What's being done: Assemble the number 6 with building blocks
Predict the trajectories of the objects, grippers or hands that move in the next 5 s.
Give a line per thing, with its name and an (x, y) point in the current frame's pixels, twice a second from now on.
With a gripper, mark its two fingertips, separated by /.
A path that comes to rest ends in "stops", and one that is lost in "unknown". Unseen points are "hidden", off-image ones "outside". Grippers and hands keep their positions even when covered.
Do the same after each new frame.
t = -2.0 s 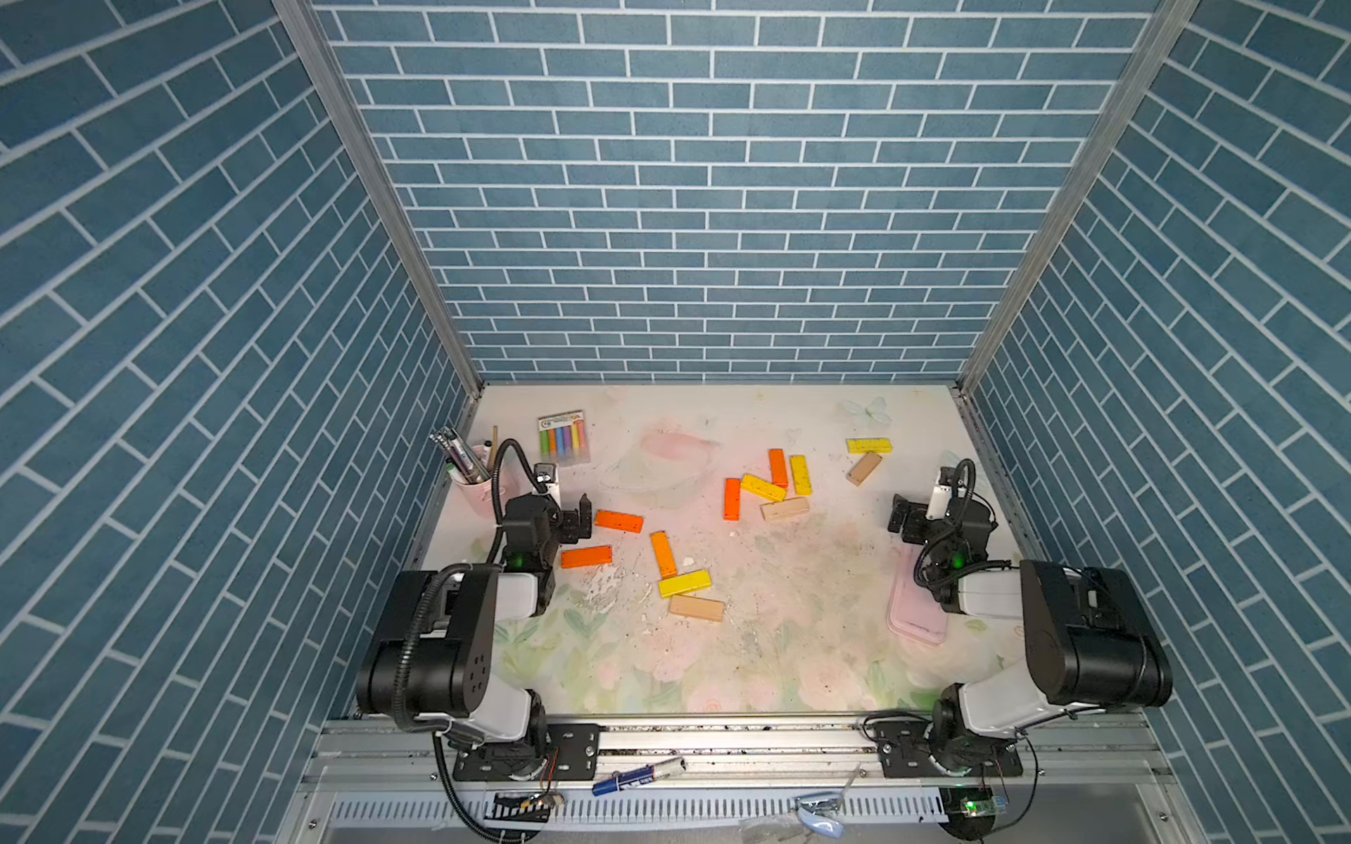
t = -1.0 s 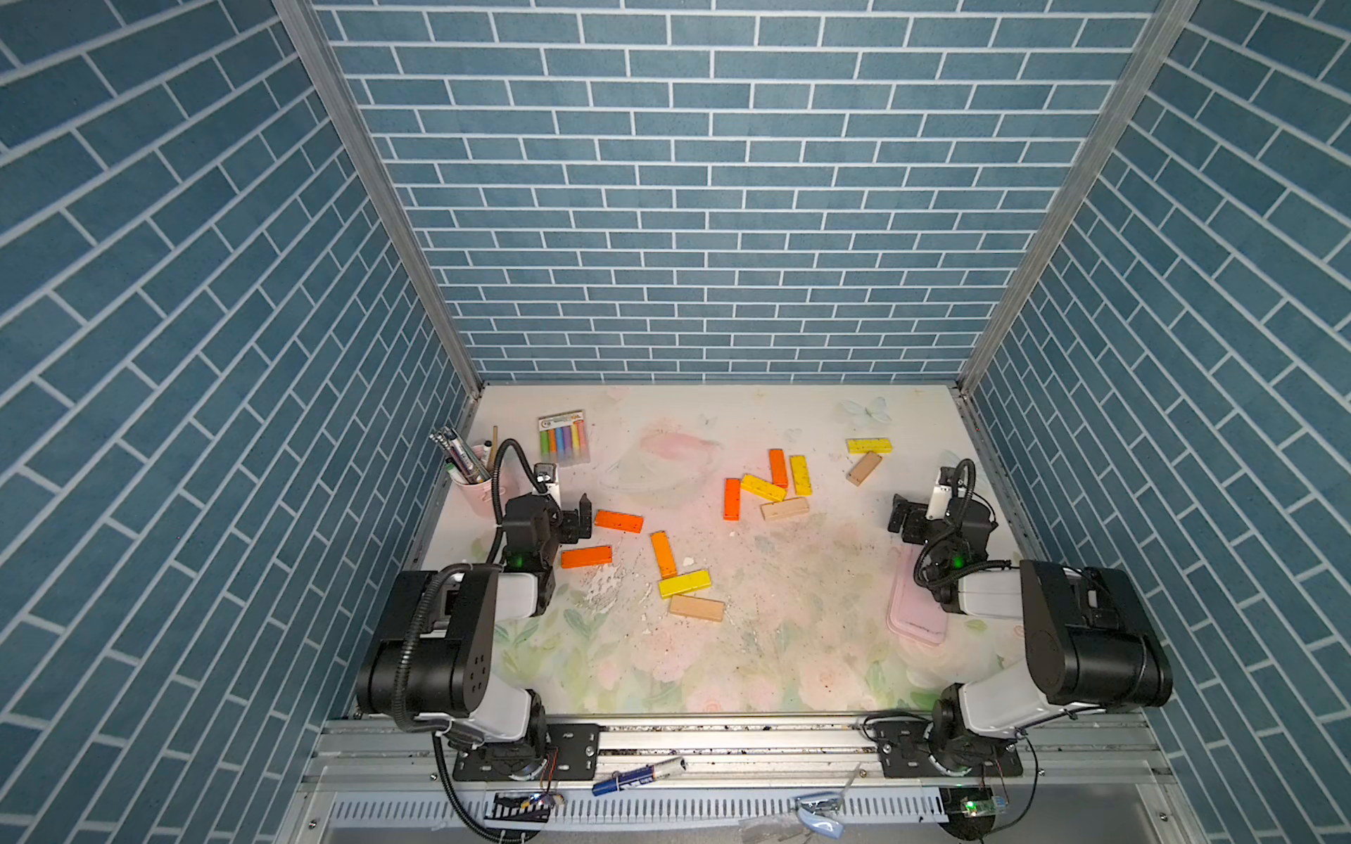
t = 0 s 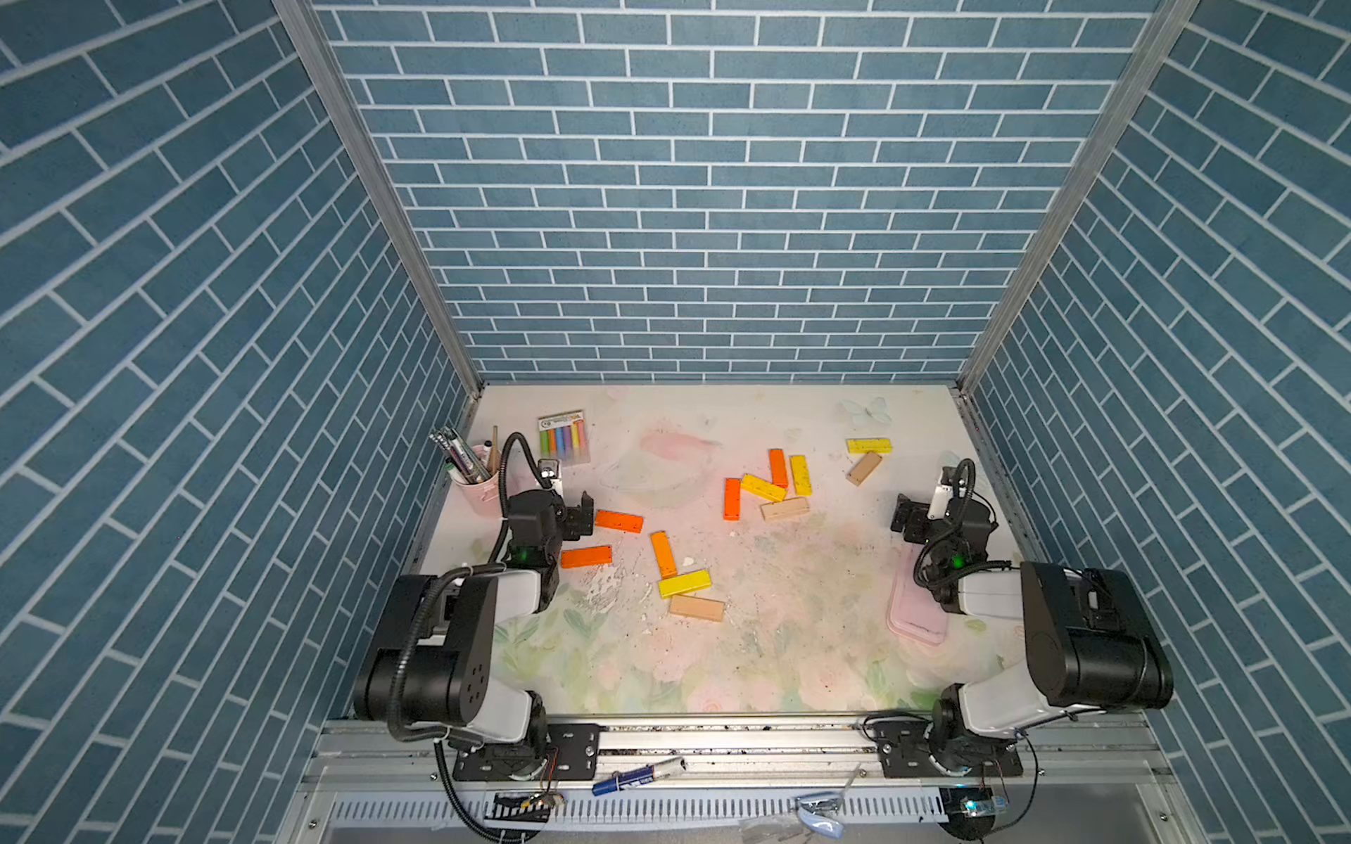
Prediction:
yellow block: (800, 475) (800, 475) (800, 475) (800, 475) (800, 475) (804, 473) (830, 460) (813, 441) (806, 452) stops
robot's left gripper: (533, 493)/(585, 495) (532, 424)/(590, 425) (583, 482)/(633, 481) (598, 482)/(647, 482) (603, 484)/(651, 485) (603, 486)/(651, 486) (607, 486)/(654, 485) (612, 484)/(658, 483) (618, 487)/(664, 486) stops
robot's right gripper: (902, 497)/(951, 505) (933, 458)/(983, 475) (839, 447)/(877, 456) (801, 462)/(829, 465) (792, 467)/(819, 468) (797, 467)/(809, 467) (824, 451)/(835, 458) (815, 432)/(819, 444) (813, 445)/(816, 457) stops

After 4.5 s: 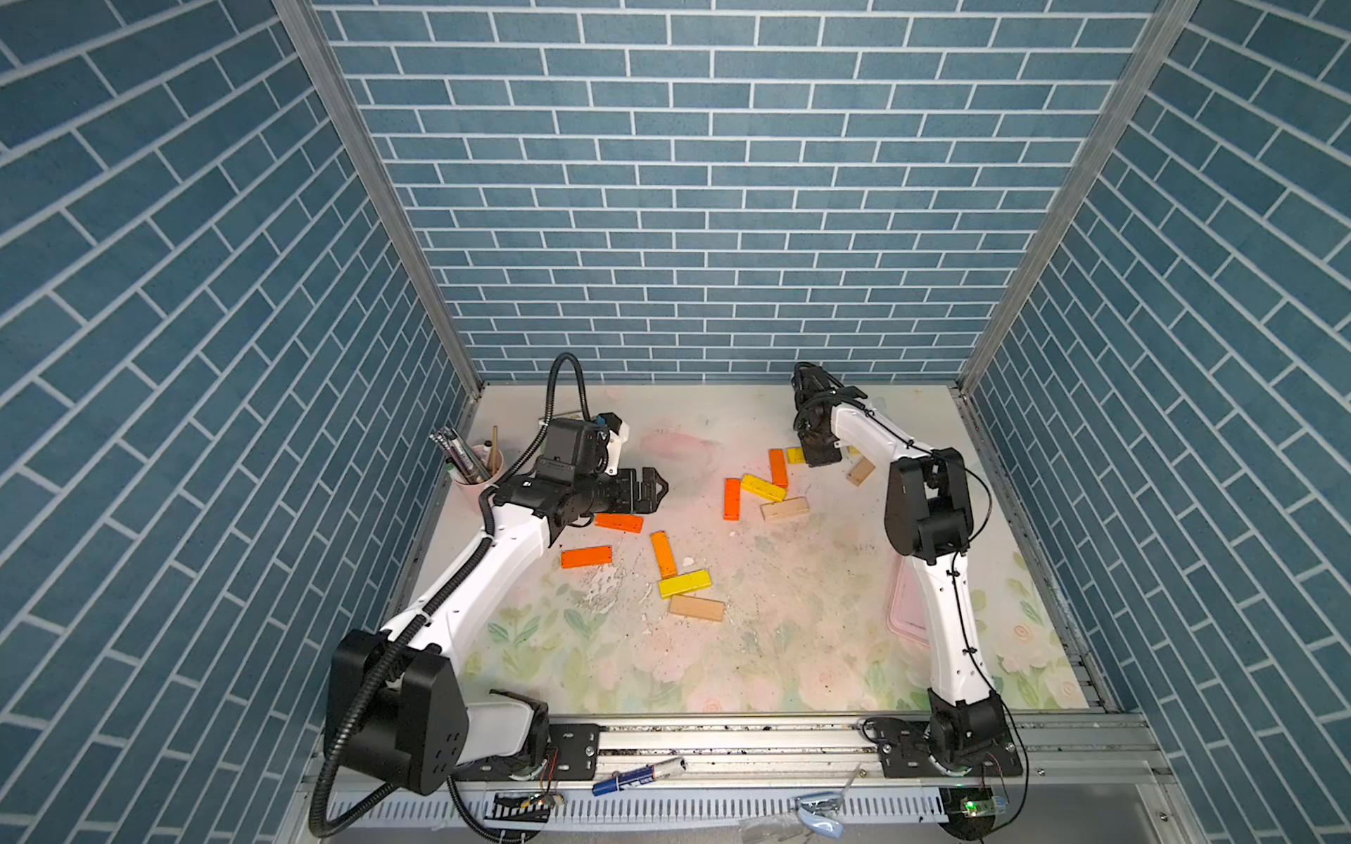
yellow block: (762, 487) (762, 487) (762, 487) (762, 487) (762, 487) (762, 487) (762, 494) (769, 510) (797, 544) (791, 524) (790, 514)
natural wood block: (785, 509) (785, 509) (785, 509) (785, 509) (785, 509) (785, 509) (787, 513) (795, 522) (817, 540) stops
robot's right gripper: (812, 447)/(815, 459) (810, 445)/(813, 457) (806, 444)/(811, 465) (801, 419)/(819, 439) (770, 462)/(796, 458) (745, 478)/(765, 466) (747, 490)/(765, 478) (757, 510)/(768, 502) (786, 545)/(800, 540) (784, 517)/(798, 515) (783, 506)/(797, 504)

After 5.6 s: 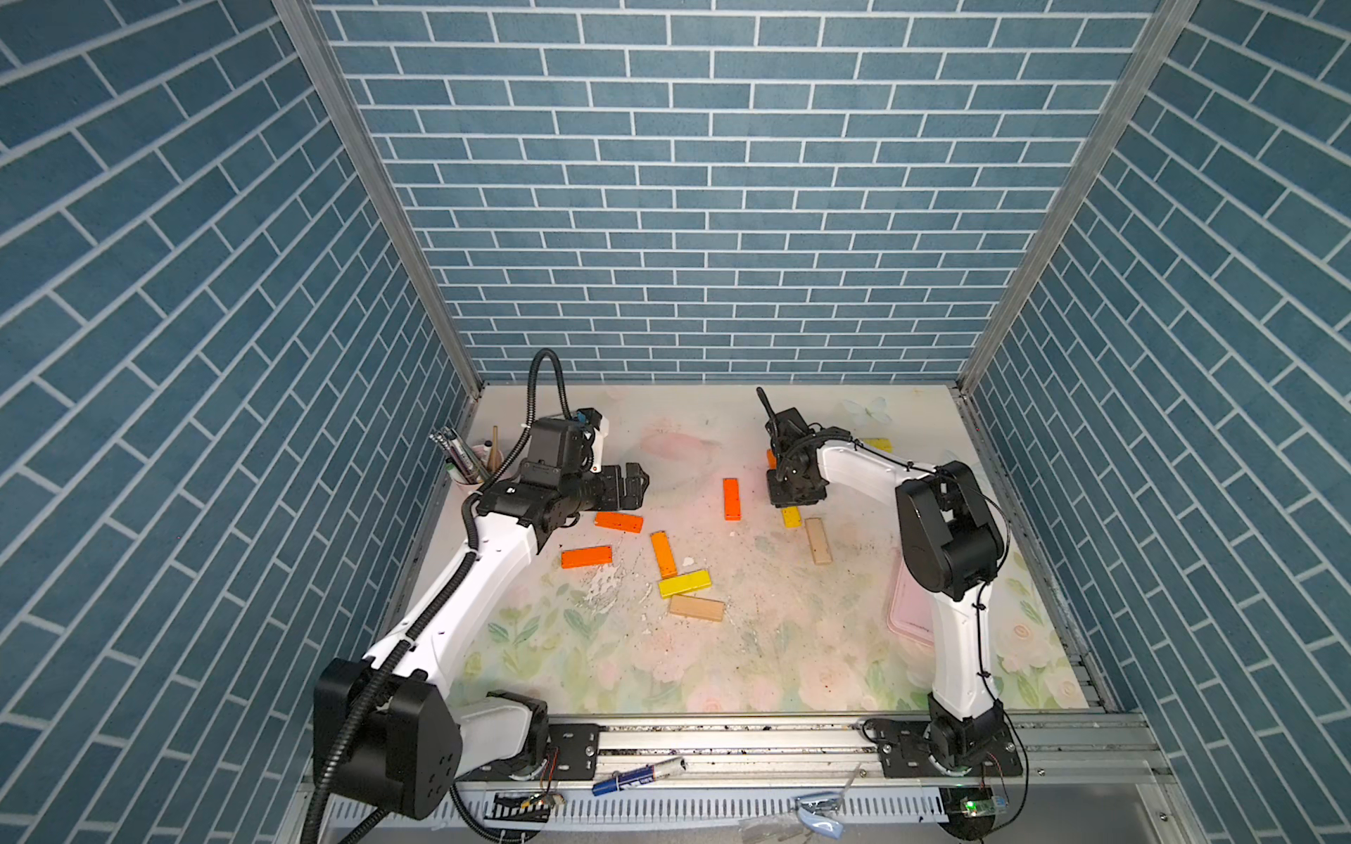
robot's right gripper: (777, 501)/(793, 500) (763, 471)/(793, 468) (813, 446)/(837, 449) (803, 471)/(818, 471) (798, 469)/(813, 470) (793, 466)/(810, 466) (795, 459)/(813, 459) (860, 456)/(887, 465) (855, 456)/(880, 468) (853, 463)/(875, 475) (856, 472)/(866, 480)

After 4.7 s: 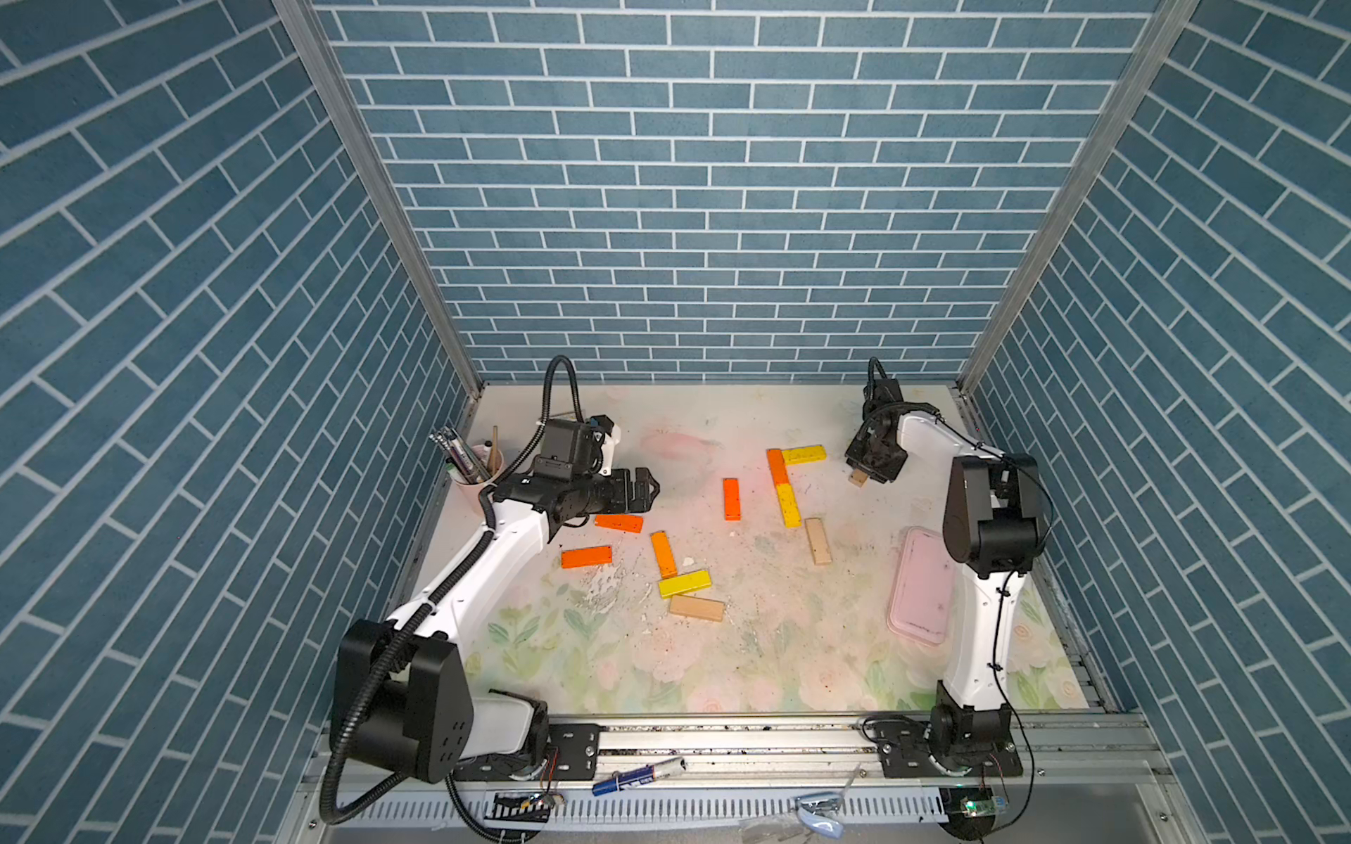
natural wood block: (865, 468) (867, 477) (850, 481) (828, 483) (821, 483) stops
robot's right gripper: (855, 467)/(871, 476) (856, 477)/(866, 486) (835, 488)/(842, 500) (811, 481)/(816, 493) (805, 478)/(814, 500) (815, 452)/(830, 470) (834, 469)/(856, 473) (829, 472)/(848, 476) (829, 467)/(848, 473) (826, 468)/(843, 474) (823, 473)/(838, 479)

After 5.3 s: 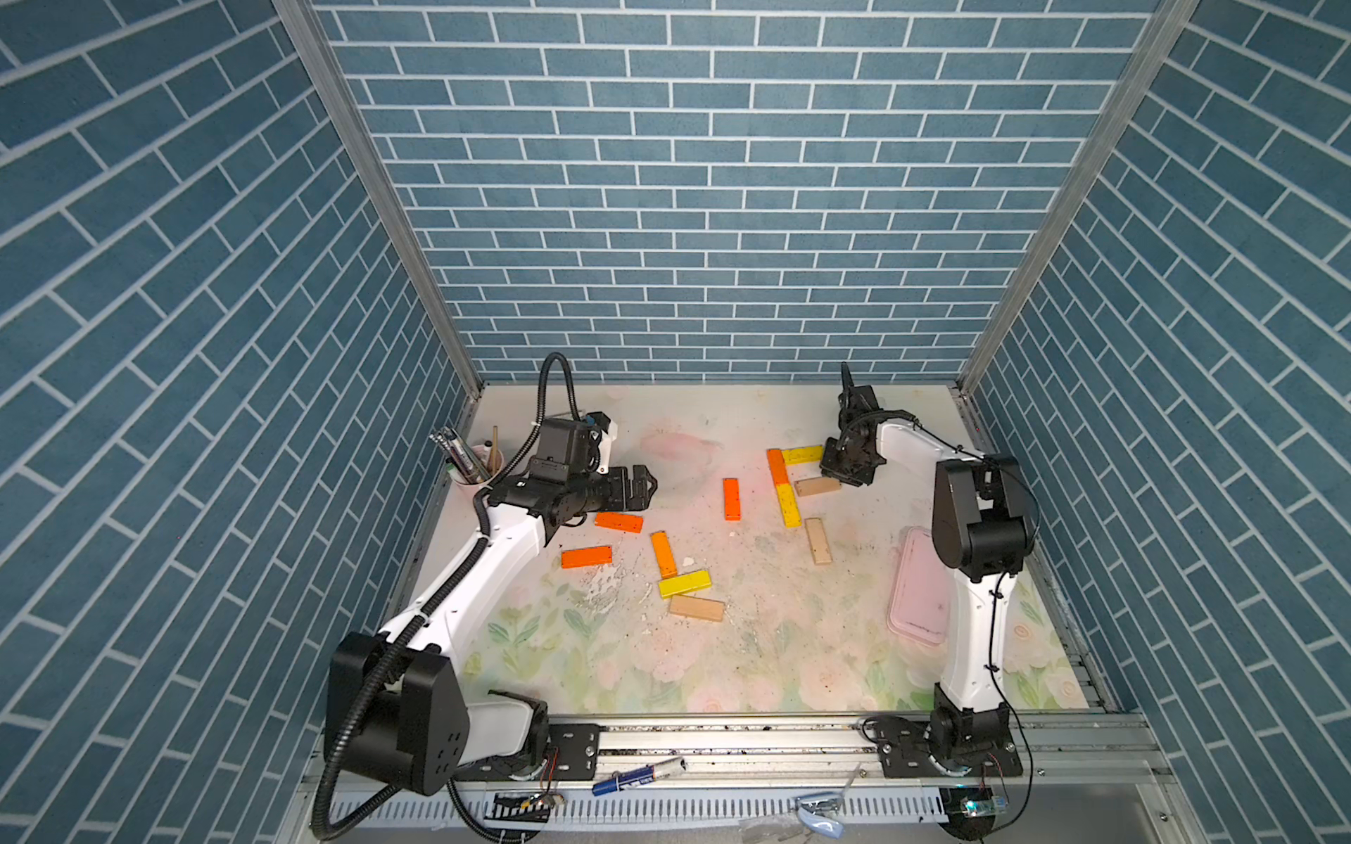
robot's right gripper: (823, 473)/(838, 479) (821, 474)/(837, 481) (817, 474)/(834, 481) (816, 473)/(833, 481) (814, 472)/(832, 480) (825, 447)/(848, 455) (849, 428)/(894, 437) (847, 431)/(890, 441) (855, 433)/(891, 448) (861, 450)/(891, 461) (866, 465)/(879, 469)

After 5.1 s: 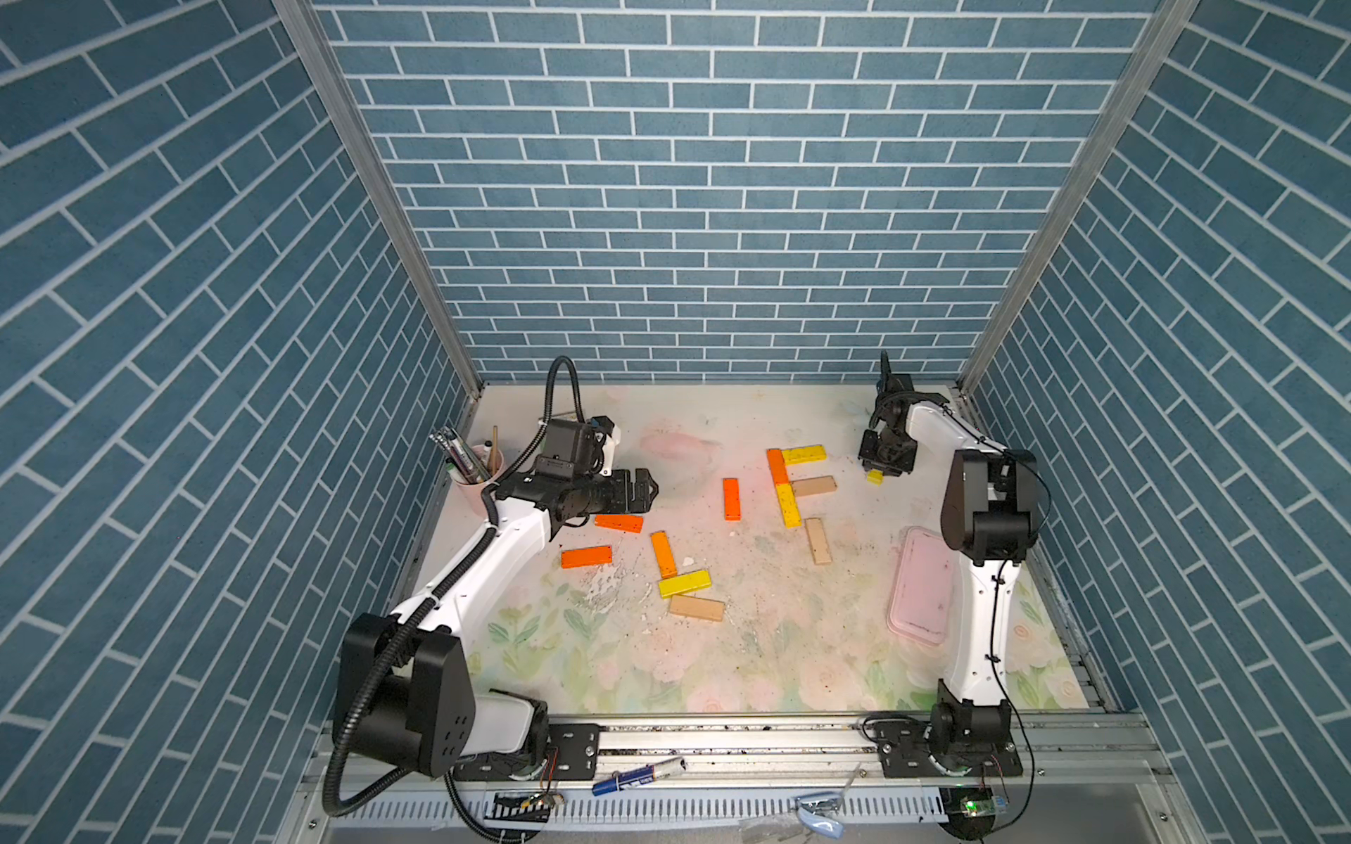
yellow block: (880, 464) (884, 496) (851, 518) (849, 523) (849, 523) (847, 520) (844, 517) stops
robot's right gripper: (866, 469)/(879, 473) (868, 499)/(882, 503) (836, 524)/(850, 524) (841, 531)/(855, 530) (836, 527)/(856, 524) (838, 522)/(851, 520) (836, 518)/(849, 516) stops

